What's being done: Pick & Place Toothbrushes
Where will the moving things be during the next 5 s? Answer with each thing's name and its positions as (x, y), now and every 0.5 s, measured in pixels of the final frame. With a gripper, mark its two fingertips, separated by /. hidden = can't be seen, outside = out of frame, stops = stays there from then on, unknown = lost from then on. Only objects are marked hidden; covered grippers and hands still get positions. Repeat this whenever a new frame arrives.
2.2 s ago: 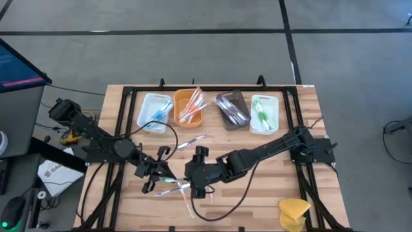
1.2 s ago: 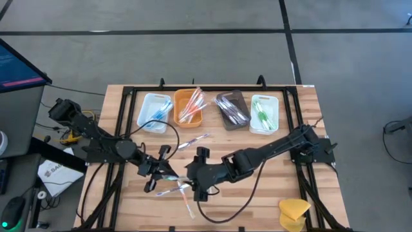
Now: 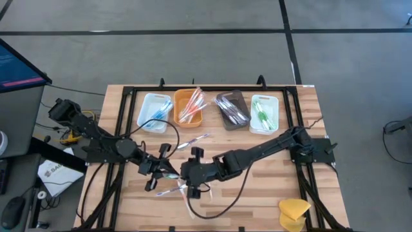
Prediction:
green toothbrush: (180, 177) (184, 172) (189, 167) (197, 160) (220, 142) (261, 119) (269, 116) stops
robot's left gripper: (178, 178)/(178, 178) (179, 176)/(178, 180) (181, 172)/(177, 182) (183, 164)/(180, 177) (185, 152)/(184, 165) (185, 150)/(185, 163) stops
robot's right gripper: (179, 176)/(180, 168) (181, 173)/(181, 173) (184, 169)/(184, 169) (205, 159)/(205, 159) (227, 144)/(227, 144) (252, 128)/(252, 128) (269, 120)/(270, 120) (269, 115)/(269, 115) (267, 118)/(267, 118) (264, 118)/(265, 117) (264, 116)/(266, 115)

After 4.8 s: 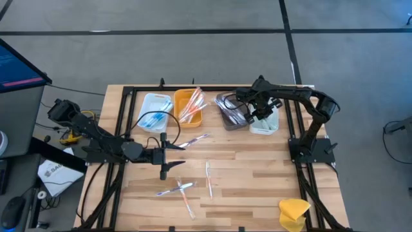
robot's left gripper: (186, 150)/(186, 161) (186, 150)/(186, 161) (186, 150)/(186, 161) (186, 151)/(186, 162) (184, 165)/(181, 175) (184, 161)/(181, 172) (176, 150)/(174, 162) stops
robot's right gripper: (264, 118)/(265, 117) (261, 116)/(267, 112) (268, 114)/(277, 108) (265, 119)/(275, 113) (248, 152)/(253, 143) (220, 169)/(223, 156) (198, 153)/(200, 142) (192, 149)/(193, 138) (188, 149)/(188, 138) (194, 147)/(195, 136) (198, 154)/(200, 144)

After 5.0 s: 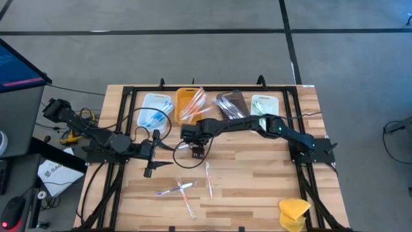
purple toothbrush: (194, 142) (194, 144) (194, 144) (195, 145) (195, 146) (195, 146) (195, 145) (195, 145) (198, 145) (204, 145) (210, 143)
robot's right gripper: (198, 154)/(200, 144) (202, 157)/(203, 147) (205, 159)/(206, 149) (204, 156)/(206, 146) (204, 154)/(206, 147) (204, 151)/(205, 147) (204, 150)/(204, 148) (204, 150)/(204, 150) (205, 150)/(205, 150) (215, 147)/(215, 147) (219, 147)/(219, 147)

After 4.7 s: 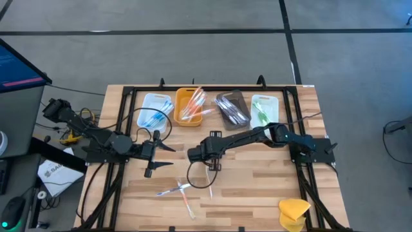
purple toothbrush: (206, 146) (212, 142) (228, 134) (249, 124) (248, 125) (242, 128) (242, 129) (236, 132) (234, 135) stops
robot's right gripper: (216, 149)/(216, 149) (223, 143)/(223, 143) (236, 132)/(236, 132) (258, 127)/(258, 127) (249, 134)/(249, 134) (245, 135)/(245, 135) (245, 135)/(245, 135) (238, 138)/(238, 138) (236, 140)/(236, 140) stops

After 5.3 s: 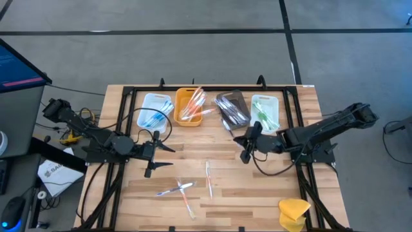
purple toothbrush: (232, 134) (238, 119) (236, 111) (232, 111) stops
orange toothbrush: (209, 180) (209, 180) (209, 180) (209, 180) (209, 180) (209, 180) (209, 180) (209, 180) (210, 180) (216, 177) (221, 171)
robot's right gripper: (234, 139)/(234, 139) (242, 126)/(242, 126) (240, 114)/(240, 114) (240, 113)/(240, 113) (238, 118)/(240, 116) (236, 116)/(241, 112) (224, 140)/(227, 135) (207, 165)/(211, 159) (205, 173)/(210, 168) (208, 172)/(210, 169) (211, 166)/(211, 166)

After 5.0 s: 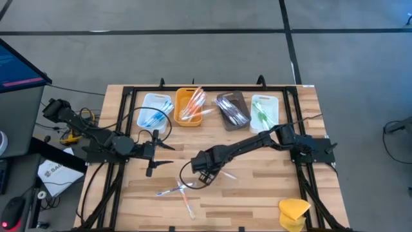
orange toothbrush: (221, 171) (232, 168) (225, 162) (214, 162) (202, 162) (194, 162) (194, 159) (194, 159) (190, 151) (183, 117) (187, 95)
robot's left gripper: (175, 150)/(174, 161) (175, 150)/(174, 161) (178, 152)/(176, 163) (191, 149)/(189, 161) (194, 156)/(191, 168) (200, 153)/(198, 164) (199, 158)/(199, 159) (199, 159)/(199, 160) (199, 154)/(199, 155) (186, 119)/(186, 120) (187, 100)/(187, 100)
robot's right gripper: (211, 166)/(211, 166) (220, 161)/(221, 161) (216, 156)/(216, 156) (200, 164)/(200, 163) (187, 162)/(187, 162) (184, 158)/(184, 157) (185, 158)/(186, 156) (187, 167)/(189, 159) (200, 180)/(202, 170) (206, 185)/(208, 177) (206, 183)/(207, 175)

